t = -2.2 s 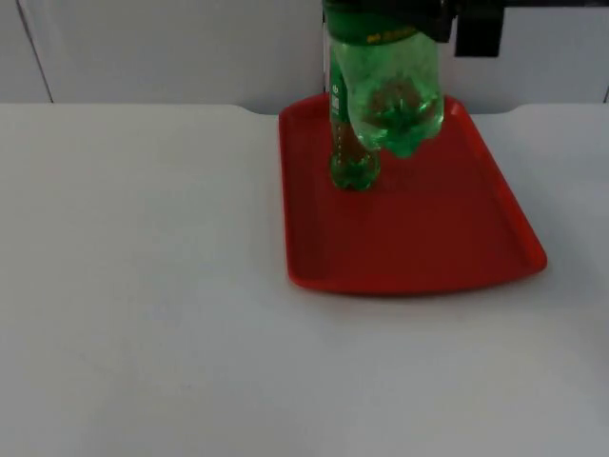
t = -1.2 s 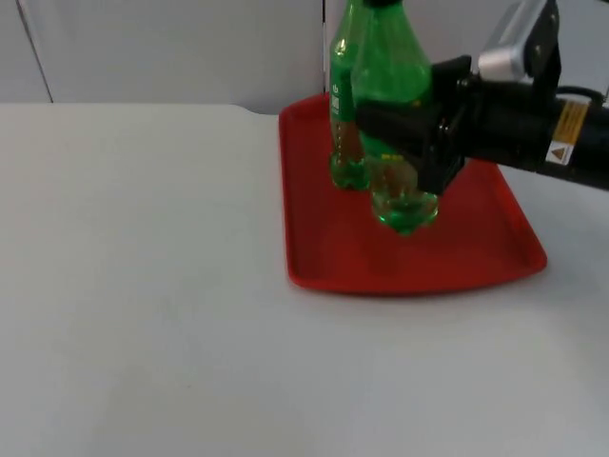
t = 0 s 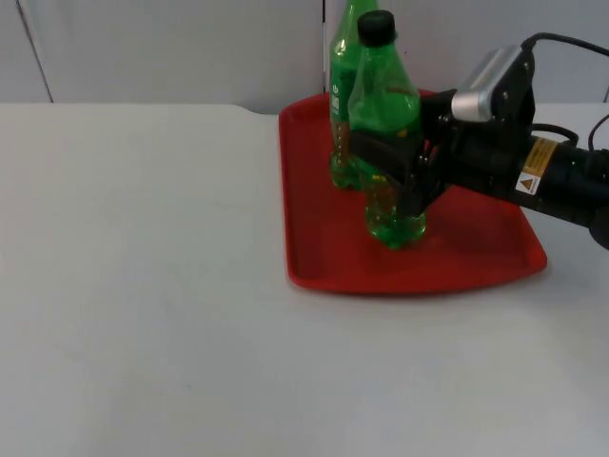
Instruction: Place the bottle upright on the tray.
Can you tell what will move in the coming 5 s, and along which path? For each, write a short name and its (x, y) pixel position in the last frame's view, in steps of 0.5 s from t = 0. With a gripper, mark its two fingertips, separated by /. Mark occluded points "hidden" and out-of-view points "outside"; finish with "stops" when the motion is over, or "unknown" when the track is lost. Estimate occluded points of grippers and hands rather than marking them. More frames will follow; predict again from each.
green soda bottle with black cap: (387, 142) (402, 141) stops
black robot gripper: (351, 142)/(379, 112) (344, 160)/(390, 106) (383, 182)/(428, 121) (423, 202)/(452, 146) (462, 155)/(500, 106) (507, 85)/(552, 55) outside outside outside outside outside

